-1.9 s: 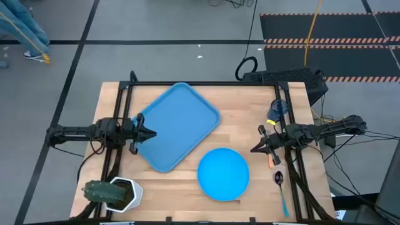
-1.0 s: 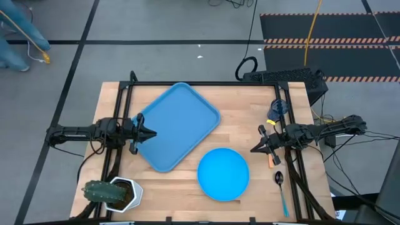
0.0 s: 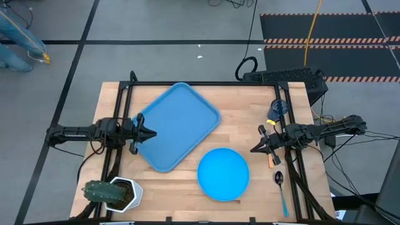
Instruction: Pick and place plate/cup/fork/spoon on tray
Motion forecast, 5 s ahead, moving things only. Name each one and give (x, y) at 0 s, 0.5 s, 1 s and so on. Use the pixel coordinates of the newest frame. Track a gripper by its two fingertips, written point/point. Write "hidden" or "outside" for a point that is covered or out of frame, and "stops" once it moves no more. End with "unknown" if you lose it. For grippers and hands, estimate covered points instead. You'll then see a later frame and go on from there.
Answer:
robot's left gripper: (157, 134)/(156, 135) (157, 134)/(156, 135) (156, 125)/(155, 127) (126, 103)/(125, 104) (163, 98)/(163, 99) (195, 93)/(195, 94) (188, 97)/(188, 97) (158, 109)/(160, 109) (144, 103)/(152, 110) (152, 107)/(159, 112) (144, 113)/(150, 119)
robot's right gripper: (250, 152)/(250, 152) (250, 151)/(250, 151) (249, 148)/(249, 148) (269, 129)/(269, 129) (277, 98)/(277, 98) (280, 84)/(279, 84) (262, 98)/(262, 97) (244, 86)/(244, 86) (213, 97)/(213, 93) (233, 102)/(229, 96) (231, 100)/(228, 95)

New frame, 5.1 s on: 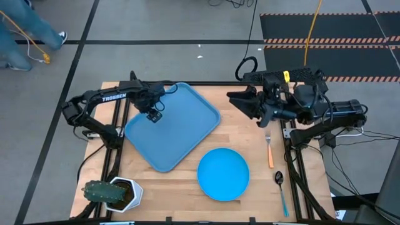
blue rectangular tray: (173, 127) (173, 127) (173, 127) (173, 127) (173, 127) (173, 128) (173, 128) (173, 129) (179, 129) (190, 135) (191, 136)
round blue plate: (223, 174) (223, 174) (223, 174) (223, 174) (223, 174) (223, 174) (223, 174) (223, 174) (223, 174) (238, 185) (241, 187)
robot's left gripper: (145, 111)/(151, 117) (145, 104)/(153, 109) (147, 111)/(154, 115) (150, 102)/(156, 107) (151, 105)/(157, 111) (152, 103)/(156, 107) (152, 100)/(157, 104) (153, 105)/(160, 110) (158, 108)/(162, 112) (169, 107)/(172, 111) (168, 109)/(171, 114)
robot's right gripper: (230, 97)/(228, 93) (227, 96)/(226, 92) (226, 103)/(225, 99) (226, 105)/(225, 101) (225, 106)/(224, 102) (225, 106)/(224, 103) (225, 110)/(224, 106) (224, 111)/(224, 107) (224, 112)/(224, 108) (224, 113)/(224, 109) (225, 116)/(224, 112)

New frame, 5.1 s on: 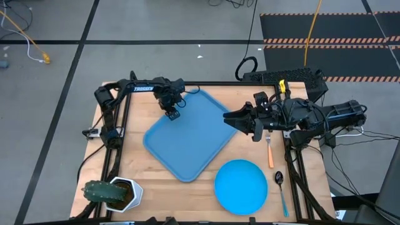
robot's left gripper: (167, 111)/(170, 116) (170, 110)/(170, 110) (171, 107)/(171, 107) (161, 105)/(165, 109) (157, 110)/(166, 113) (156, 130)/(167, 128) (159, 160)/(169, 154) (157, 158)/(167, 152) (152, 169)/(162, 164) (160, 164)/(169, 157) (160, 158)/(166, 155)
robot's right gripper: (225, 116)/(224, 112) (225, 117)/(224, 113) (224, 118)/(224, 114) (224, 117)/(224, 113) (224, 119)/(224, 114) (242, 119)/(242, 113) (263, 115)/(261, 109) (269, 114)/(267, 109) (267, 115)/(265, 110) (265, 118)/(263, 113) (266, 120)/(263, 116)

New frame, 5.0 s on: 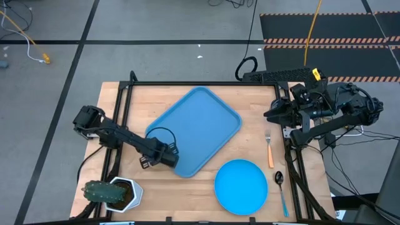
blue rectangular tray: (193, 132) (204, 136) (206, 136) (201, 135) stops
round blue plate: (241, 187) (242, 189) (243, 193) (244, 197) stops
robot's left gripper: (160, 158)/(166, 155) (165, 154)/(168, 153) (166, 140)/(169, 140) (158, 131)/(160, 131) (158, 130)/(161, 130) (159, 134)/(162, 134) (158, 134)/(162, 134) (158, 131)/(162, 132) stops
robot's right gripper: (266, 120)/(263, 116) (265, 120)/(263, 116) (258, 123)/(256, 119) (248, 122)/(247, 118) (233, 126)/(234, 122) (234, 132)/(234, 127) (235, 134)/(234, 128) (235, 132)/(234, 126) (234, 130)/(234, 125) (233, 127)/(233, 122) (233, 126)/(233, 121)

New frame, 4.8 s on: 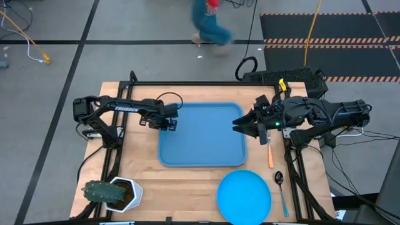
round blue plate: (244, 198) (244, 198) (244, 198) (244, 198) (244, 198) (244, 198) (246, 195) (246, 192) (233, 174) (214, 147) (208, 142)
robot's left gripper: (159, 127)/(163, 128) (157, 128)/(162, 129) (168, 116)/(171, 117) (174, 85)/(175, 87) (185, 96)/(185, 101) (185, 95)/(185, 100) (185, 97)/(185, 101) (185, 100)/(185, 104) (185, 95)/(186, 98) (191, 97)/(192, 101) (190, 98)/(191, 102)
robot's right gripper: (233, 126)/(233, 121) (233, 126)/(233, 120) (233, 120)/(232, 114) (256, 145)/(260, 140) (255, 172)/(259, 167) (262, 177)/(266, 172) (262, 174)/(266, 170) (266, 180)/(266, 180) (255, 159)/(255, 159) (232, 135)/(232, 135) (223, 132)/(223, 132)

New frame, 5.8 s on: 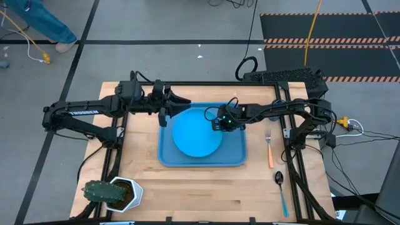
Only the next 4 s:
robot's left gripper: (191, 102)/(191, 106) (189, 103)/(189, 107) (186, 99)/(186, 103) (186, 90)/(187, 93) (186, 78)/(187, 78) (186, 74)/(187, 74) (207, 77)/(209, 79) (212, 80)/(215, 83) (197, 94)/(200, 98)
robot's right gripper: (220, 129)/(220, 129) (220, 131)/(222, 131) (220, 126)/(225, 126) (222, 104)/(226, 104) (234, 78)/(237, 78) (249, 98)/(254, 98) (261, 90)/(266, 90) (268, 105)/(273, 103) (273, 103)/(279, 100)

